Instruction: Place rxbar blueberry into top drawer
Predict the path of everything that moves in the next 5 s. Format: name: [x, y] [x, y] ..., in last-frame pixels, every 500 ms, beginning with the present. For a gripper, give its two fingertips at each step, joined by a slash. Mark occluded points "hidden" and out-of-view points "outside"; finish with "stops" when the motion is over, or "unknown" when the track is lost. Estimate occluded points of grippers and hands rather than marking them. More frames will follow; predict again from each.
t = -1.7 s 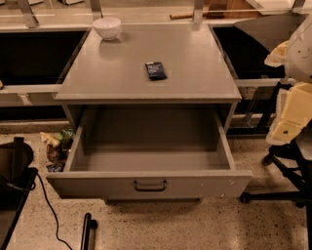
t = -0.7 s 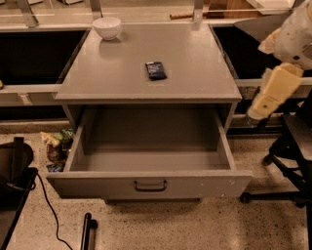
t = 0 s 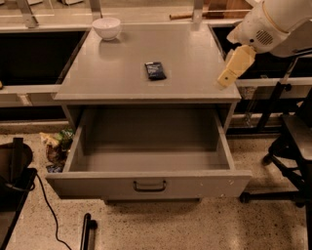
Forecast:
robot gripper: [218, 86]/[228, 39] [212, 82]/[227, 36] [196, 67]/[216, 27] [182, 53]/[207, 20] [176, 52]/[205, 24] [166, 53]/[205, 33] [152, 53]/[200, 42] [143, 56]/[193, 48] [141, 63]/[189, 54] [139, 68]/[186, 57] [138, 71]/[183, 59]

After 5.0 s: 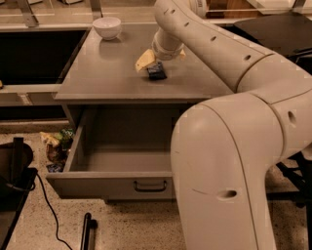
dark blue rxbar blueberry: [156, 71] [156, 71] [157, 70] [160, 67] [162, 60] [153, 60] [148, 62] [140, 70] [124, 89] [117, 110] [119, 124]
robot gripper: [138, 71]/[183, 59] [145, 73]/[175, 65] [149, 73]/[168, 67] [152, 70]/[169, 64] [153, 62]/[167, 57] [146, 62]/[156, 56] [141, 64]/[150, 57] [133, 73]/[142, 65] [117, 94]/[125, 85] [111, 117]/[117, 106] [112, 130]/[119, 120]

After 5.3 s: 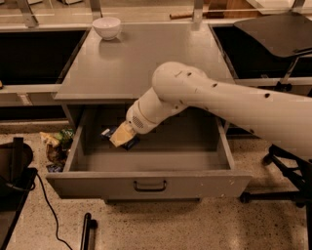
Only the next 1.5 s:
dark blue rxbar blueberry: [120, 138] [129, 148] [135, 151] [139, 150]
robot gripper: [114, 144]/[120, 134] [123, 153]/[129, 144] [128, 155]/[134, 147] [132, 154]/[139, 146]

